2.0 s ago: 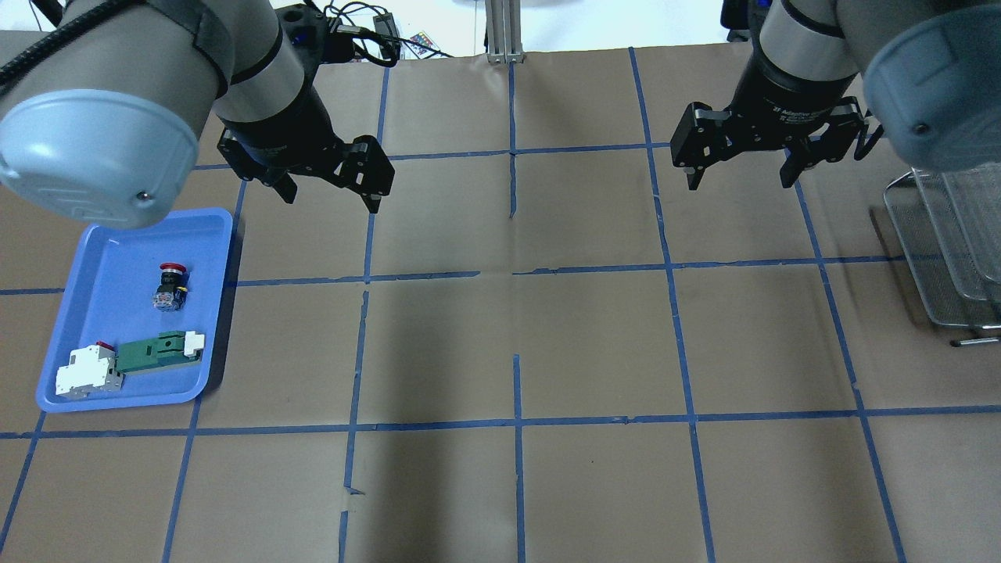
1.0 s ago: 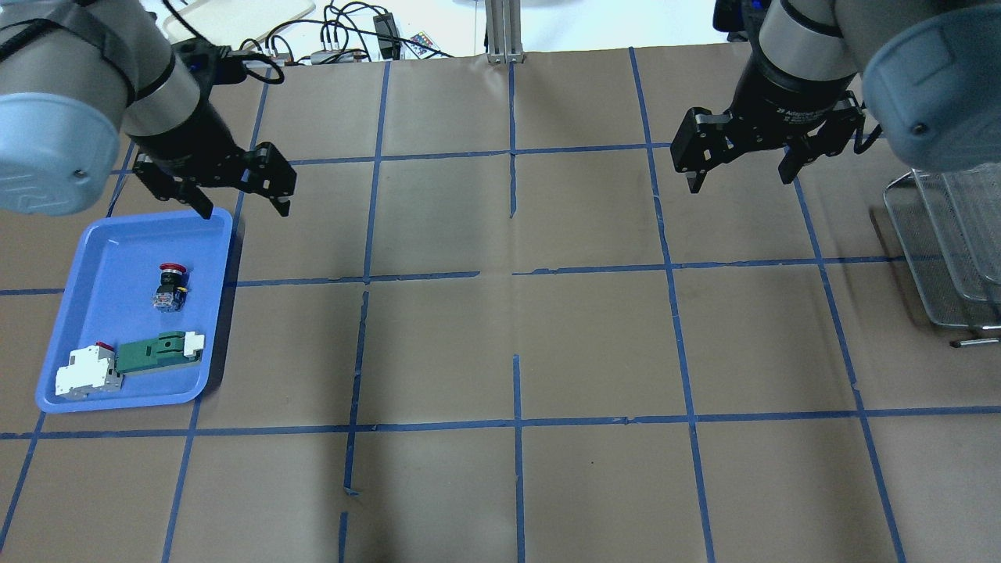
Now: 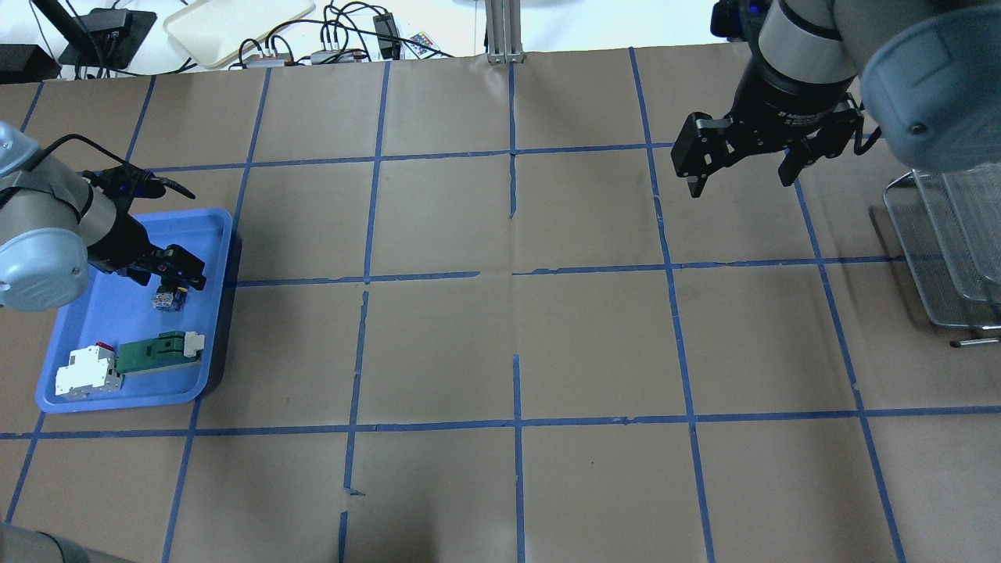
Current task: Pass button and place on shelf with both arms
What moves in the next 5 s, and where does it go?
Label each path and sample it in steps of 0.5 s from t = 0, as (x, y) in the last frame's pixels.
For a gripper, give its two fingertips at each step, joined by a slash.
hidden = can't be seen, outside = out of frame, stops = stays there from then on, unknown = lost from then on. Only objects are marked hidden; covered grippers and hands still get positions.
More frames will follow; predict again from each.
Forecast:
red-capped push button: (170, 286) (171, 283) (172, 279) (217, 259) (322, 217) (427, 176) (525, 158) (616, 159) (679, 166) (708, 164) (721, 164)
robot's left gripper: (149, 280)/(201, 283) (142, 294)/(189, 297) (158, 299)/(181, 301) (161, 260)/(179, 269) (252, 193)/(261, 211) (399, 174)/(404, 194) (512, 153)/(516, 176) (595, 161)/(597, 187) (653, 167)/(654, 196) (681, 171)/(684, 200) (690, 170)/(694, 201)
robot's right gripper: (698, 189)/(782, 180) (698, 192)/(782, 182) (697, 202)/(780, 192) (695, 203)/(778, 194) (702, 197)/(786, 189) (701, 170)/(784, 166) (729, 172)/(804, 150) (786, 189)/(830, 138) (824, 206)/(834, 142) (807, 210)/(799, 141) (794, 205)/(775, 128)

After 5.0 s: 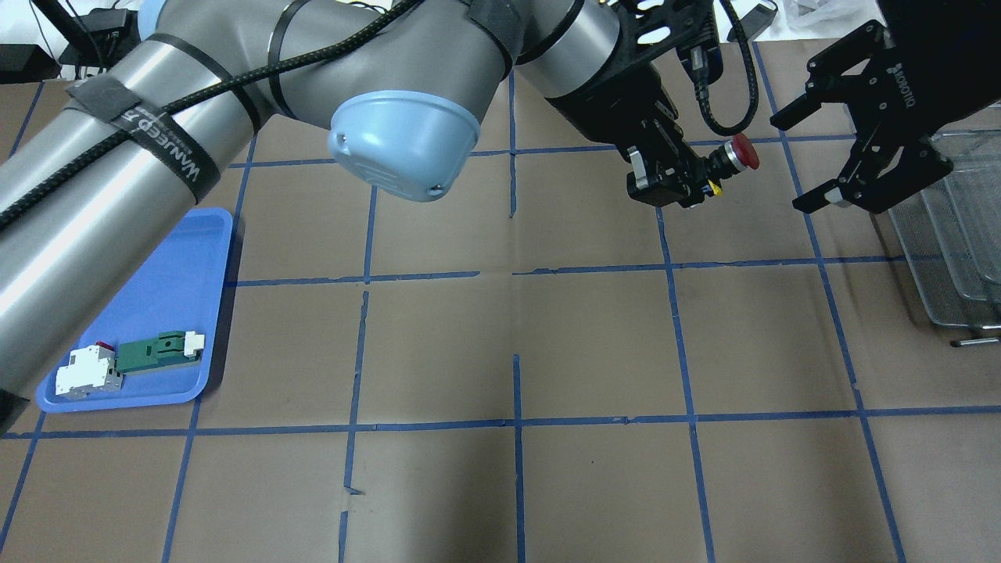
red-capped push button: (721, 164) (731, 167) (748, 166) (756, 170) (759, 170) (758, 171) (757, 172) (756, 173) (835, 170) (973, 163) hidden
robot's left gripper: (690, 170)/(694, 201) (697, 174)/(702, 205) (712, 173)/(717, 205) (718, 177)/(724, 211) (720, 177)/(726, 212) (721, 177)/(727, 212) (718, 174)/(725, 215) (698, 146)/(715, 226) (561, 138)/(585, 208) (384, 141)/(420, 196) (298, 179)/(352, 216)
robot's right gripper: (794, 205)/(775, 128) (775, 199)/(757, 122) (758, 206)/(741, 129) (756, 205)/(741, 130) (752, 203)/(742, 141) (747, 191)/(741, 155) (750, 192)/(744, 156) (754, 194)/(749, 162) (840, 189)/(837, 159) outside outside

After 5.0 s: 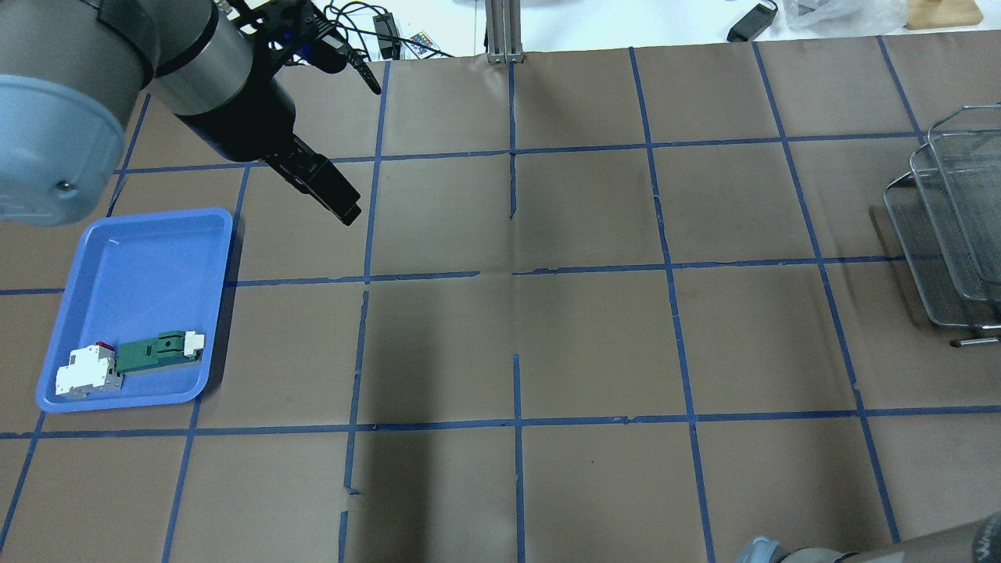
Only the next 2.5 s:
robot's left gripper: (298, 179)/(352, 216) (260, 185)/(333, 197) (240, 195)/(320, 197) stops
robot's right gripper: outside outside outside outside (800, 171)/(856, 123) (706, 158)/(789, 151)

